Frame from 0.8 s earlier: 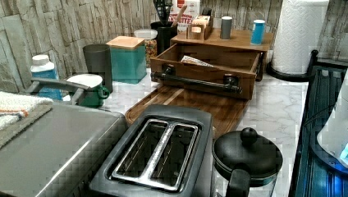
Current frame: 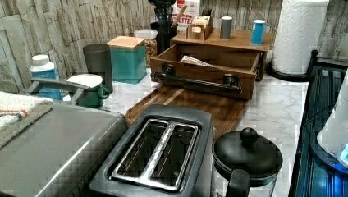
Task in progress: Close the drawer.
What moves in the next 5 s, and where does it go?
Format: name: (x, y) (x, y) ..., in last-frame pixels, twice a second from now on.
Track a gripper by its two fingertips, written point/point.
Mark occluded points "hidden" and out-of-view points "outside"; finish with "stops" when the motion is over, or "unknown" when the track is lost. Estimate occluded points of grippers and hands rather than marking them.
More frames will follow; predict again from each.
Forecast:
wooden drawer with black handle: (206, 70) (206, 70) (206, 70) (206, 70) (206, 70) (207, 69) (208, 67) (213, 61) (219, 54) stops
robot gripper: (163, 32)/(165, 30) (164, 50)/(166, 49) (169, 69)/(172, 68) (183, 89)/(186, 88) (192, 97)/(195, 96) (195, 97)/(198, 96) (197, 93)/(200, 92) (203, 83)/(205, 82) (210, 73)/(212, 72) stops

